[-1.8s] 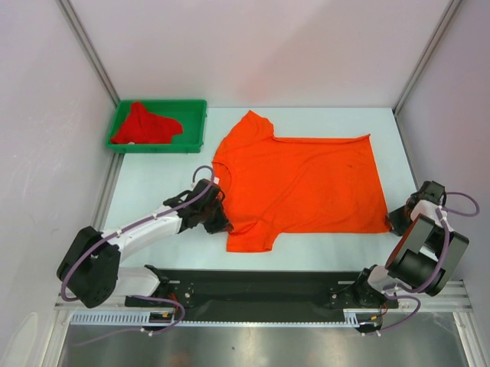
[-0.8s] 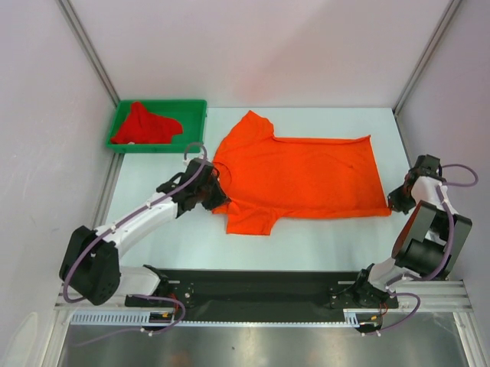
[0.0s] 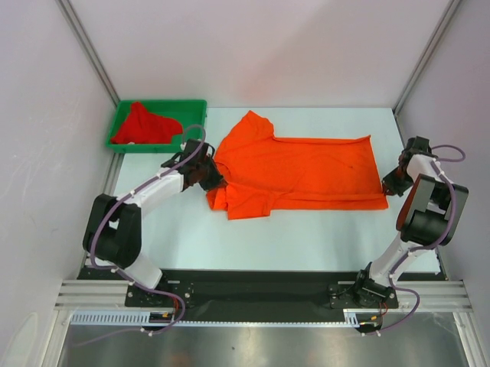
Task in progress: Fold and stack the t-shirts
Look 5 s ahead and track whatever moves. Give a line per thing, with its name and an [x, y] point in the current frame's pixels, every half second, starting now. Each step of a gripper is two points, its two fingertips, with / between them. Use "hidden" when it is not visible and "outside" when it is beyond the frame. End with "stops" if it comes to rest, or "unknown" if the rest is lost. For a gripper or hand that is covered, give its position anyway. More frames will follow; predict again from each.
robot's left gripper: [225, 183]/[225, 183] [226, 181]/[226, 181] [225, 179]/[225, 179] [218, 168]/[227, 165] [222, 195]/[228, 193] [218, 199]/[223, 198] [216, 203]/[225, 199] [227, 212]/[237, 209] [234, 209]/[234, 209] [236, 175]/[237, 174] [223, 177]/[232, 174]
robot's right gripper: [386, 194]/[386, 194] [385, 192]/[385, 192] [384, 191]/[384, 191] [382, 184]/[388, 189] [327, 176]/[337, 181] [271, 199]/[281, 202] [258, 204]/[269, 208] [260, 206]/[265, 208] [265, 207]/[265, 207] [264, 174]/[266, 176] [300, 173]/[310, 177]

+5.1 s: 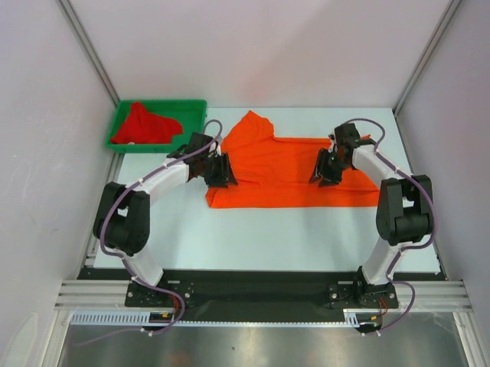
robot's left gripper: [228, 185]/[236, 183] [230, 198]/[238, 196] [230, 188]/[239, 187] [225, 195]/[234, 194] [220, 202]/[229, 201] [219, 186]/[229, 185] [222, 200]/[231, 198] stops
robot's right gripper: [311, 182]/[319, 186] [333, 187]/[341, 190] [353, 171]/[363, 176] [365, 190]/[369, 193] [382, 198]/[387, 202] [301, 150]/[313, 154] [273, 171]/[279, 173] [268, 170]/[273, 172] [273, 169]/[273, 169] [280, 170]/[280, 170] [278, 155]/[285, 156]

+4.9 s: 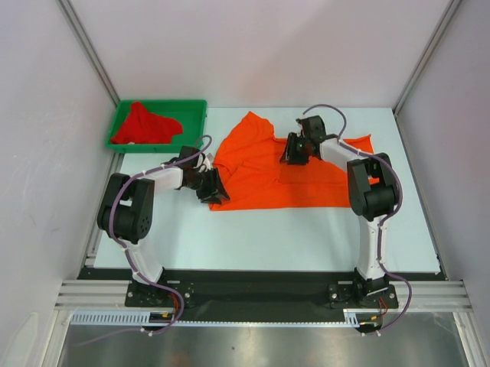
robot's left gripper: [221, 202]/[229, 198] [221, 202]/[229, 198] [222, 202]/[229, 198] [222, 202]/[230, 199] [222, 202]/[230, 199] [223, 202]/[230, 199] [223, 202]/[230, 199] [223, 203]/[231, 199] [209, 191]/[220, 187] [206, 209]/[221, 204] [208, 211]/[221, 205]
robot's right gripper: [280, 162]/[287, 163] [245, 156]/[249, 156] [245, 161]/[250, 161] [244, 162]/[247, 162] [248, 157]/[248, 157] [249, 154]/[249, 154] [246, 147]/[251, 147] [280, 159]/[287, 161] [326, 159]/[337, 166] [362, 191]/[374, 205] [373, 195]/[384, 209]

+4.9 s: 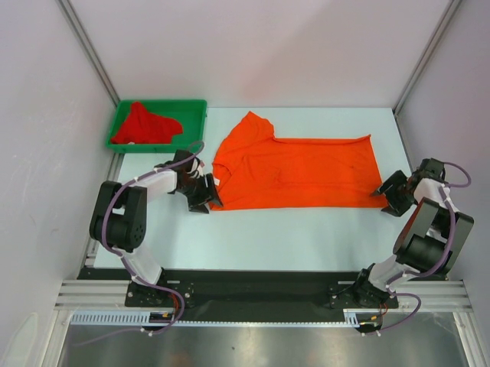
orange t-shirt: [294, 169] [294, 169] [294, 169] [294, 169] [295, 182] [295, 196] stops
robot's left gripper: [208, 211]/[222, 206] [212, 210]/[218, 206] [215, 208]/[215, 208] [215, 208]/[215, 208] [210, 224]/[210, 224] [205, 237]/[207, 236] [196, 216]/[208, 210] [212, 157]/[222, 155] [231, 140]/[240, 138] [240, 139]/[250, 136] [243, 141]/[252, 138]
robot's right gripper: [372, 195]/[383, 209] [375, 201]/[383, 211] [379, 200]/[385, 208] [386, 205]/[386, 205] [394, 221]/[394, 221] [396, 237]/[396, 238] [391, 209]/[407, 225] [360, 172]/[375, 186] [354, 155]/[361, 166] [366, 153]/[372, 166] [372, 154]/[377, 167]

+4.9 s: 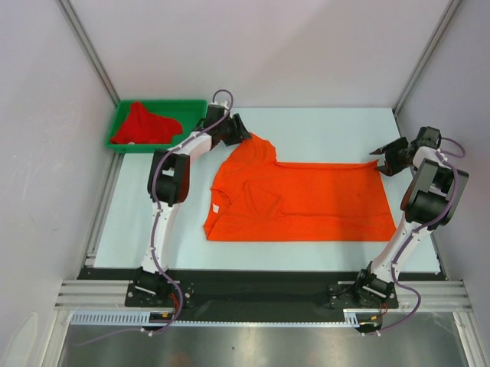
orange t-shirt: [296, 197] [296, 197] [296, 197] [296, 197] [296, 197] [296, 199] [297, 202] [298, 207] stops
robot's left gripper: [243, 141]/[252, 138] [248, 141]/[249, 141] [249, 141]/[249, 141] [249, 140]/[249, 140] [246, 129]/[246, 129] [240, 138]/[240, 138] [236, 153]/[236, 153] [230, 166]/[230, 166] [229, 178]/[229, 178] [227, 188]/[227, 188] [227, 193]/[227, 193]
robot's right gripper: [371, 154]/[376, 167] [372, 154]/[376, 167] [373, 158]/[376, 164] [375, 159]/[375, 159] [375, 161]/[375, 161] [376, 165]/[376, 165] [380, 168]/[380, 168] [383, 177]/[383, 177] [384, 191]/[384, 191] [385, 198]/[385, 198] [385, 201]/[385, 201]

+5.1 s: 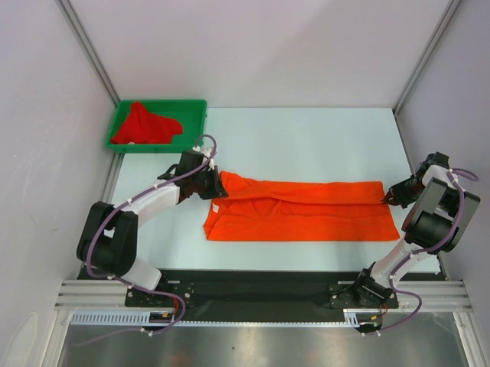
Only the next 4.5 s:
robot's left gripper: [227, 195]/[227, 195] [225, 203]/[229, 202] [225, 179]/[237, 179] [239, 174]/[248, 174] [226, 194]/[234, 194] [220, 209]/[228, 209] [220, 215]/[227, 215] [218, 220]/[225, 221] [213, 210]/[222, 211] [214, 187]/[225, 186]
robot's right gripper: [384, 202]/[384, 202] [384, 201]/[386, 205] [375, 166]/[383, 174] [360, 185]/[368, 193] [373, 204]/[382, 211] [380, 211]/[386, 217] [382, 212]/[385, 214] [389, 216]/[389, 216] [385, 199]/[389, 203] [293, 156]/[303, 162]

